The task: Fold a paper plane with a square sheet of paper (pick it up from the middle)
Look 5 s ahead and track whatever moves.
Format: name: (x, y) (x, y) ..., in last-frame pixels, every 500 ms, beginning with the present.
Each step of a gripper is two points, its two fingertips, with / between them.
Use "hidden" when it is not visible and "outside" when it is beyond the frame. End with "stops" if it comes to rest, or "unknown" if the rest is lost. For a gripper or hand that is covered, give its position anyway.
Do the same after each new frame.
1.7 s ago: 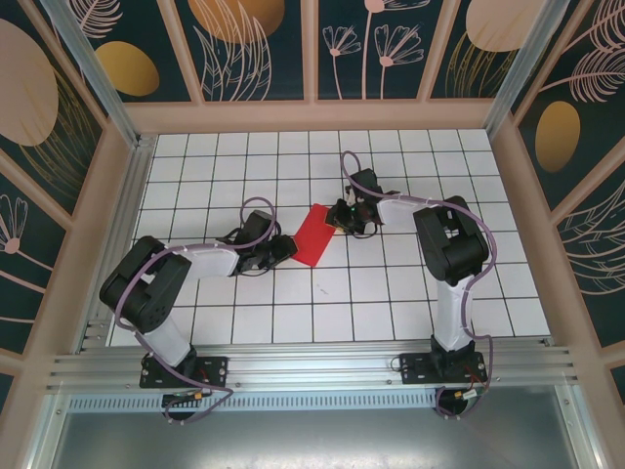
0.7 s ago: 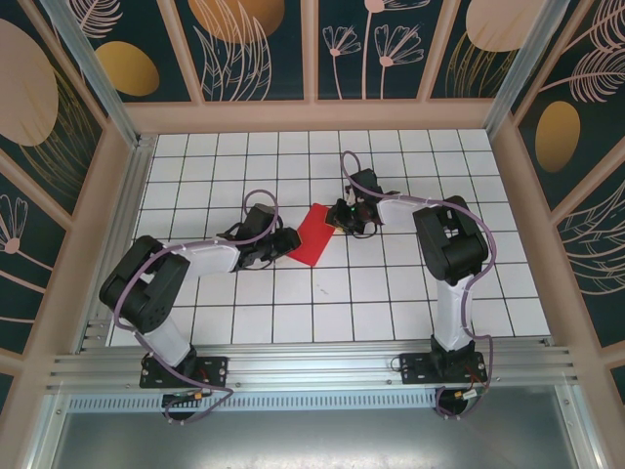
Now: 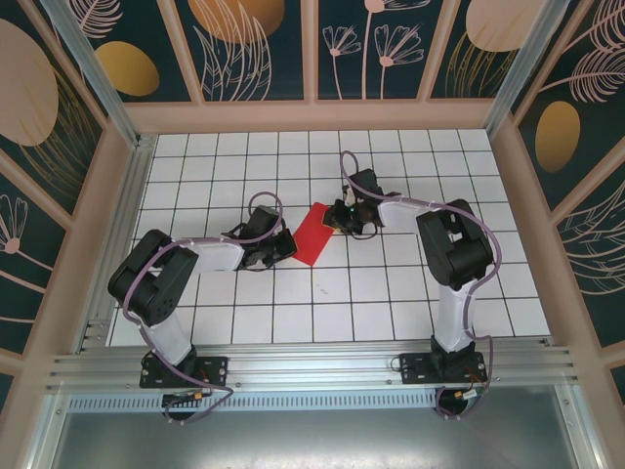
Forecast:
robot's left gripper: (293, 248)/(294, 248) (293, 248)/(296, 247) (305, 243)/(313, 239) (314, 247)/(323, 243) (314, 245)/(322, 241) (316, 242)/(324, 237) (316, 242)/(321, 240) (313, 248)/(318, 245) stops
robot's right gripper: (325, 223)/(330, 226) (323, 233)/(327, 235) (323, 235)/(327, 237) (323, 235)/(327, 237) (324, 236)/(327, 237) (324, 235)/(327, 237) (325, 235)/(328, 236) (328, 226)/(332, 228) (327, 231)/(334, 234) (323, 236)/(331, 239) (325, 240)/(329, 242)

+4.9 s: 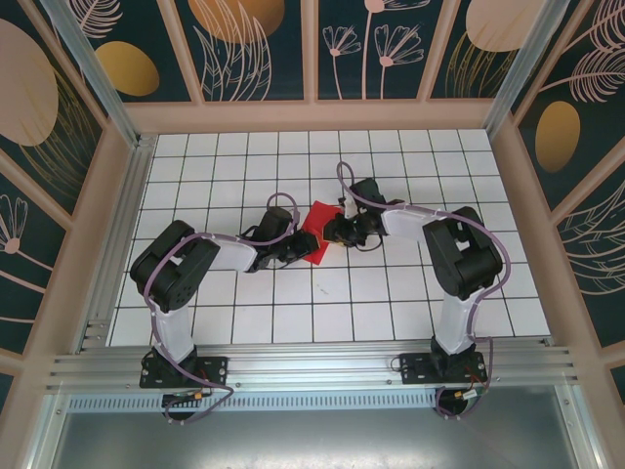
robot's left gripper: (313, 247)/(318, 245) (310, 245)/(318, 242) (300, 250)/(305, 248) (299, 250)/(302, 249) (300, 250)/(302, 249) (302, 247)/(307, 245) (316, 241)/(319, 240) (316, 248)/(319, 247) (316, 251)/(318, 250) stops

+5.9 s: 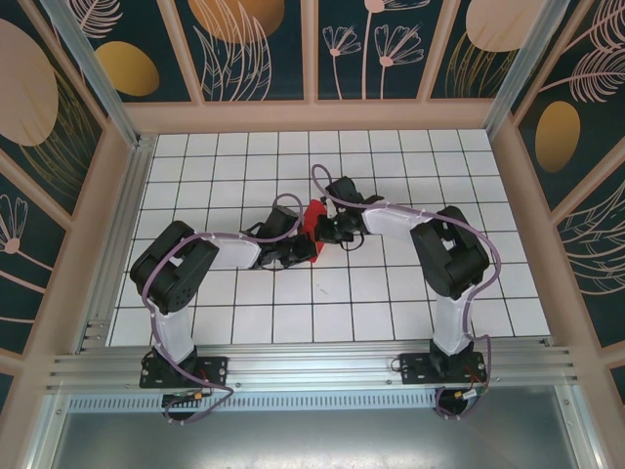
robot's left gripper: (314, 253)/(315, 252) (314, 253)/(316, 252) (316, 255)/(317, 254) (317, 258)/(318, 258) (316, 262)/(318, 262) (307, 241)/(308, 241) (310, 241)/(311, 240) (308, 240)/(308, 240) (307, 232)/(309, 230) stops

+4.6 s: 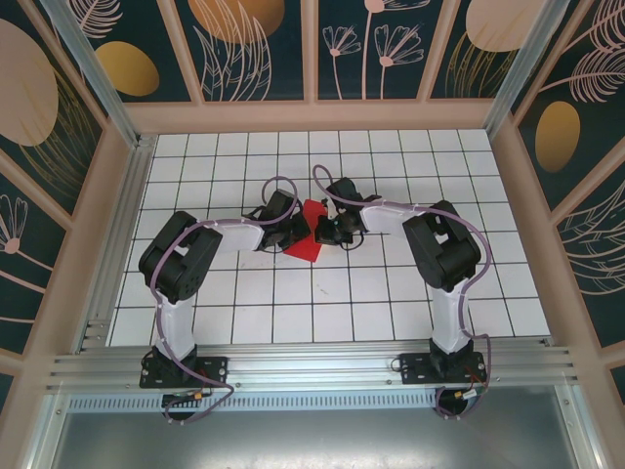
robot's left gripper: (304, 231)/(306, 230) (304, 231)/(305, 231) (304, 231)/(305, 231) (304, 231)/(305, 231) (298, 226)/(298, 226) (286, 215)/(287, 215) (297, 222)/(298, 221) (306, 241)/(306, 240) (305, 240)/(306, 239) (305, 240)/(306, 239) (299, 232)/(300, 232)
robot's right gripper: (318, 241)/(318, 241) (314, 238)/(315, 238) (307, 249)/(308, 249) (309, 257)/(310, 257) stops

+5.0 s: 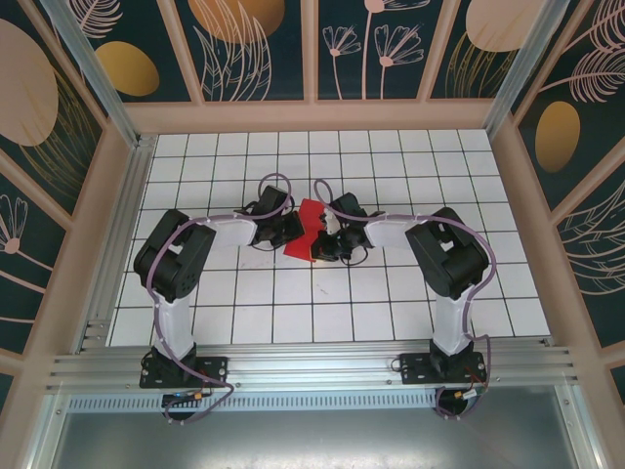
red folded paper: (307, 230) (308, 229) (308, 229) (309, 229) (310, 229) (310, 229) (311, 228) (311, 228) (312, 228) (303, 225) (260, 218)
robot's left gripper: (299, 232)/(300, 232) (299, 230)/(300, 230) (293, 219)/(293, 219) (284, 214)/(289, 211) (274, 229)/(285, 222) (288, 234)/(298, 227) (298, 237)/(307, 231) (303, 233)/(310, 229) (308, 230)/(312, 228) (301, 225)/(302, 225) (249, 198)/(250, 198)
robot's right gripper: (314, 258)/(314, 258) (314, 257)/(314, 257) (314, 256)/(314, 257) (315, 257)/(317, 257) (318, 225)/(327, 227) (325, 228)/(329, 229) (327, 232)/(330, 233) (328, 232)/(331, 232) (328, 233)/(330, 233) (330, 216)/(340, 219) (349, 201)/(376, 212)

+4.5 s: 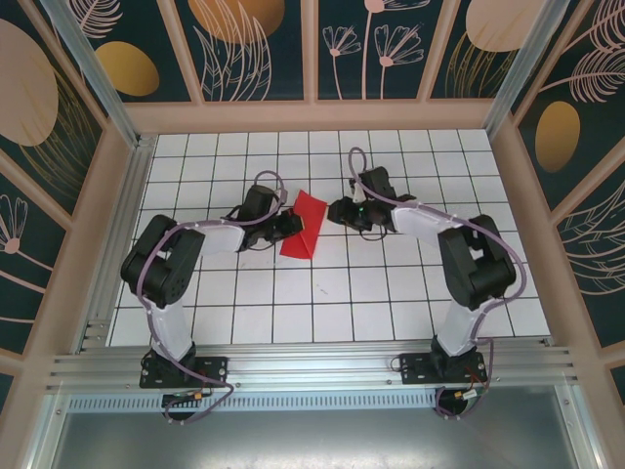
red folded paper: (303, 225) (260, 218) (250, 217) (279, 224) (284, 226) (285, 227) (287, 231) (290, 235) (296, 243) stops
robot's left gripper: (302, 225)/(302, 225) (250, 198)/(250, 198) (257, 223)/(257, 224) (281, 232)/(289, 234) (293, 194)/(317, 194) (242, 222)/(267, 211) (240, 222)/(266, 208) (260, 224)/(279, 214) (285, 233)/(296, 228) (286, 235)/(296, 230) (284, 237)/(293, 233)
robot's right gripper: (329, 217)/(339, 220) (348, 201)/(375, 212) (357, 197)/(384, 209) (360, 200)/(385, 215) (345, 206)/(368, 219) (296, 242)/(314, 250) (290, 245)/(295, 248) (303, 254)/(303, 254) (317, 265)/(318, 265) stops

